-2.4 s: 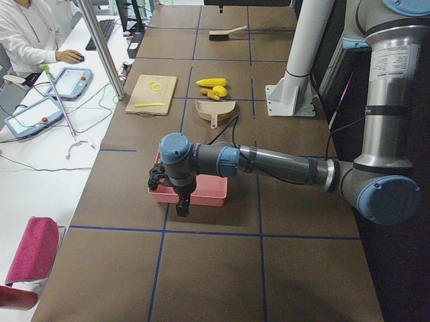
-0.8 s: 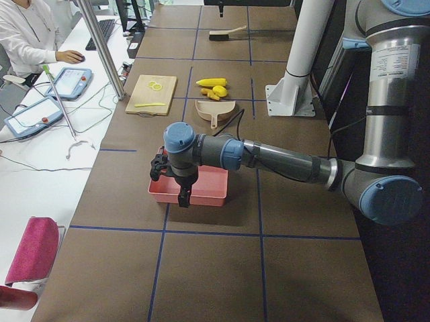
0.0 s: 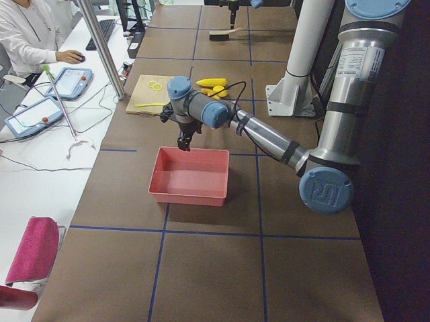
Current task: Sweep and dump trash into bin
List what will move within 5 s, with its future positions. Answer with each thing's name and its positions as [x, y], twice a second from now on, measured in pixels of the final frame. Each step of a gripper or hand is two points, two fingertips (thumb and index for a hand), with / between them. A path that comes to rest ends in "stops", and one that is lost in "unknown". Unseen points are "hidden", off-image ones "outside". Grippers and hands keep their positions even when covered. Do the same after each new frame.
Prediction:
hand brush with black bristles: [224, 34] [224, 34] [223, 35] [221, 36] [219, 38] [217, 47] [216, 53] [216, 55] [217, 57] [218, 61] [218, 63]
human hand on the right: outside outside outside outside [55, 46]/[59, 49] [86, 31]/[91, 33] [104, 22]/[111, 24] stops
robot's left gripper: [188, 152]/[198, 136] [189, 135]/[201, 121] [192, 126]/[205, 115] [199, 115]/[214, 108] [199, 114]/[216, 113] [204, 120]/[220, 119] [208, 123]/[223, 121] [208, 122]/[221, 121] [209, 124]/[214, 124] [209, 123]/[214, 123] [209, 119]/[215, 120]
robot's right gripper: [232, 28]/[232, 24] [236, 33]/[236, 28] [239, 34]/[239, 29] [238, 32]/[238, 31] [235, 38]/[235, 36] [235, 47]/[235, 46] [233, 52]/[233, 50] [234, 54]/[234, 53] [234, 56]/[234, 55] [236, 59]/[236, 58] [239, 66]/[239, 64]

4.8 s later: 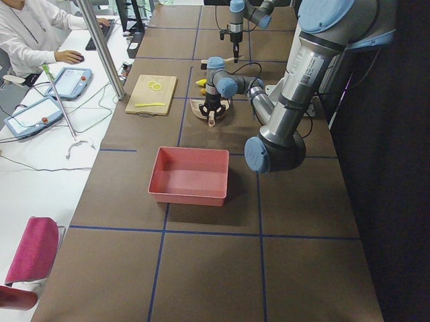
beige dustpan: [210, 109] [211, 106] [212, 104] [212, 101] [211, 97] [208, 95] [203, 94] [198, 93] [188, 99] [171, 114] [163, 141]
hand brush with black bristles: [218, 63] hidden hidden hidden hidden hidden hidden hidden [216, 41] [215, 38] [215, 36]
yellow corn cob: [212, 82] [210, 85] [209, 88] [208, 90] [207, 88] [204, 86] [200, 85] [195, 83] [185, 88] [169, 102] [162, 129]
toy ginger root: [210, 94] [208, 96] [207, 98] [206, 99] [204, 95] [201, 93] [197, 92] [193, 91] [182, 97] [165, 113] [155, 138]
human hand on the right: [103, 25]/[110, 26] [103, 24]/[109, 25] [102, 23]/[109, 25] [102, 23]/[109, 24] [103, 24]/[109, 25] [100, 26]/[106, 28] [95, 30]/[101, 31] [90, 34]/[95, 35] [91, 33]/[96, 35] [100, 27]/[106, 28] [102, 26]/[109, 27]
robot's left gripper: [209, 121]/[214, 121] [209, 119]/[215, 119] [210, 116]/[216, 116] [210, 112]/[215, 112] [210, 109]/[215, 109] [209, 108]/[215, 108] [209, 106]/[215, 106] [208, 103]/[213, 102] [195, 109]/[201, 107] [178, 126]/[185, 125] [170, 164]/[178, 163]
robot's right gripper: [237, 62]/[237, 61] [243, 70]/[243, 68] [243, 78]/[243, 76] [242, 81]/[242, 79] [242, 82]/[242, 80] [242, 77]/[242, 75] [240, 69]/[240, 67] [235, 50]/[236, 48] [234, 41]/[235, 39] [233, 39]/[233, 37] [232, 37]/[233, 35]

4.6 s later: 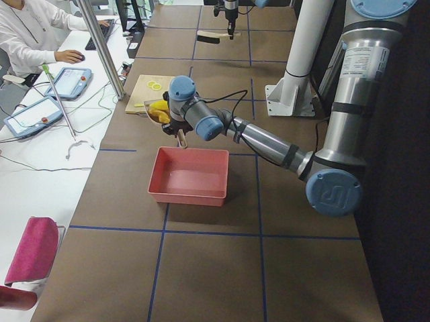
beige dustpan: [167, 117] [162, 149] [160, 167] [159, 183] [158, 162] [163, 142] [182, 130] [202, 119] [213, 113] stops
hand brush with black bristles: [215, 37] [215, 35] [215, 35] [215, 36] [215, 37] [214, 38] [214, 41] [214, 43] [216, 45] [218, 46] [221, 46]
yellow corn cob: [165, 105] [161, 137] [181, 159] [204, 179] [211, 179] [216, 178] stops
toy ginger root: [161, 117] [153, 145] [162, 157] [174, 167] [176, 170] stops
yellow toy potato: hidden hidden hidden [188, 179] [196, 186] [202, 191] stops
robot's left gripper: [176, 137]/[184, 135] [166, 170]/[175, 170] [153, 188]/[162, 190] [140, 187]/[148, 192] [141, 183]/[149, 187] [150, 152]/[159, 154] [181, 131]/[188, 132] [206, 125]/[212, 125] [210, 123]/[216, 123] [190, 119]/[206, 121] [168, 136]/[188, 134]
robot's right gripper: [232, 38]/[233, 36] [232, 37]/[233, 34] [232, 38]/[232, 35] [232, 38]/[232, 36] [231, 39]/[232, 37] [231, 41]/[231, 39] [231, 44]/[232, 42] [231, 45]/[232, 42] [232, 45]/[232, 43] [235, 45]/[235, 43] [241, 44]/[241, 42]

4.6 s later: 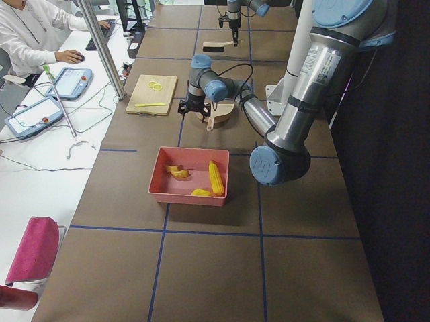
robot's left gripper: [183, 120]/[201, 122] [167, 139]/[186, 137] [165, 144]/[185, 141] [163, 146]/[183, 143] [158, 176]/[177, 166] [162, 222]/[173, 199] [165, 226]/[171, 201] [182, 221]/[188, 197] [178, 217]/[185, 194] [176, 232]/[184, 209] [168, 234]/[178, 211]
robot's right gripper: [236, 45]/[236, 43] [241, 44]/[241, 42] [242, 44]/[241, 42] [238, 40]/[238, 36] [227, 22]/[229, 18] [227, 10]/[228, 5] [225, 8]/[226, 3] [220, 9]/[221, 3] [217, 9]/[218, 4] stops

